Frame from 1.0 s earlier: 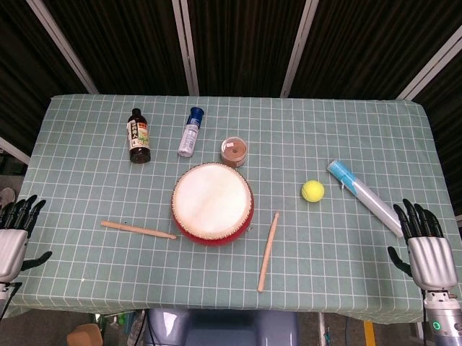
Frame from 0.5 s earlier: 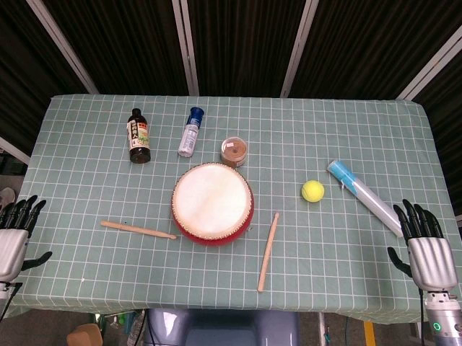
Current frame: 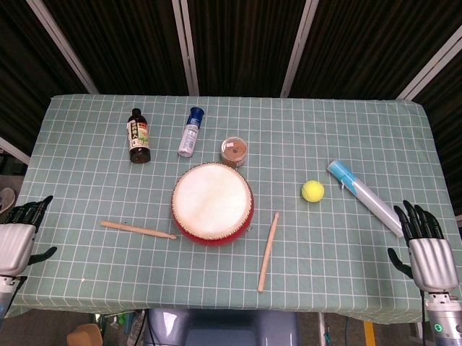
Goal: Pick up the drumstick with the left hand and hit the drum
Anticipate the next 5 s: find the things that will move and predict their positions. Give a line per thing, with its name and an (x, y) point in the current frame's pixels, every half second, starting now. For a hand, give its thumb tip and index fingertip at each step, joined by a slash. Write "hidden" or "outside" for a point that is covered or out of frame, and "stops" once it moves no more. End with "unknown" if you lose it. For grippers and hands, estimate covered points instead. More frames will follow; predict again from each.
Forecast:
wooden drumstick: (139, 230) (139, 230) (139, 230) (139, 230) (139, 230) (140, 230) (149, 221) (168, 190) (176, 183) (156, 198) (195, 180)
left robot hand: (56, 248)/(52, 196) (76, 229)/(78, 209) (103, 230)/(106, 214) (118, 231)/(121, 219) (121, 232)/(123, 223) (122, 231)/(124, 224) (130, 219)/(131, 213) (146, 190)/(145, 182) (154, 184)/(154, 176) (138, 199)/(138, 191) (173, 173)/(172, 165)

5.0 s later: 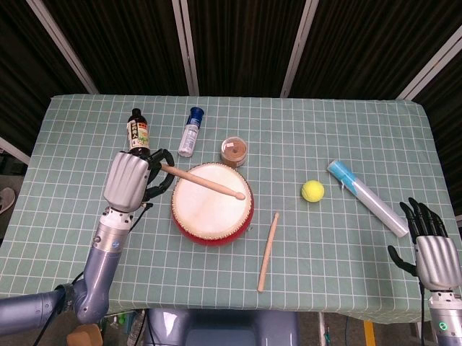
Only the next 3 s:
wooden drumstick: (195, 180) (173, 193) (160, 199) (142, 218) (122, 224) (127, 219) (126, 217)
left robot hand: (173, 173)/(172, 165) (154, 190)/(154, 185) (139, 196)/(139, 190) (122, 213)/(122, 207) (106, 226)/(109, 214) (102, 235)/(109, 197) (92, 232)/(92, 181)

